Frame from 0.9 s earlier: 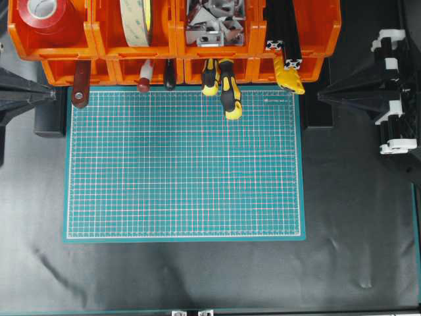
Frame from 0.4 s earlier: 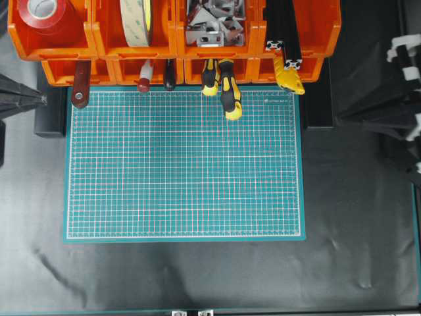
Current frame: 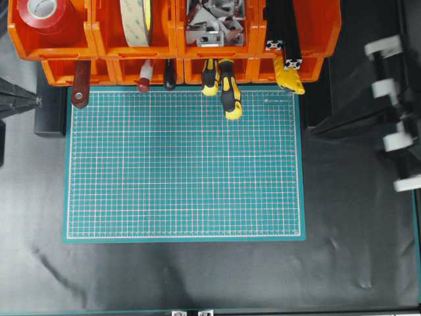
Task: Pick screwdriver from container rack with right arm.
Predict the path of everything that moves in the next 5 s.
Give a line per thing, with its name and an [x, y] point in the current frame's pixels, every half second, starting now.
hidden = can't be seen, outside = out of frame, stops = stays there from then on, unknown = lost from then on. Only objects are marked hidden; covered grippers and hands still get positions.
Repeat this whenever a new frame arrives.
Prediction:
large black and yellow screwdriver: [227, 65] [227, 65] [227, 65] [227, 65] [227, 65] [227, 65] [231, 66] [237, 68] [248, 110] [270, 135] [266, 178]
robot's left gripper: [18, 94] [21, 99] [26, 102] [34, 107] [39, 110] [34, 108] [32, 108] [22, 105] [22, 105] [21, 105] [3, 101]
robot's right gripper: [334, 128] [290, 145] [275, 172] [250, 179] [236, 142] [227, 122] [228, 122] [233, 123] [255, 163] [279, 195] [288, 245]

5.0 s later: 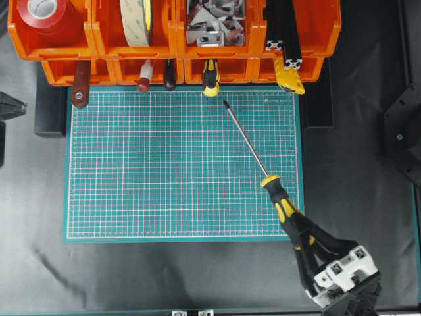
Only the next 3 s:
large black and yellow screwdriver: [268, 177] [217, 209] [188, 181] [182, 162] [180, 160] [183, 161] [185, 163]
robot's right gripper: [288, 245] [252, 266] [216, 228] [207, 206] [204, 204] [209, 203] [215, 213]

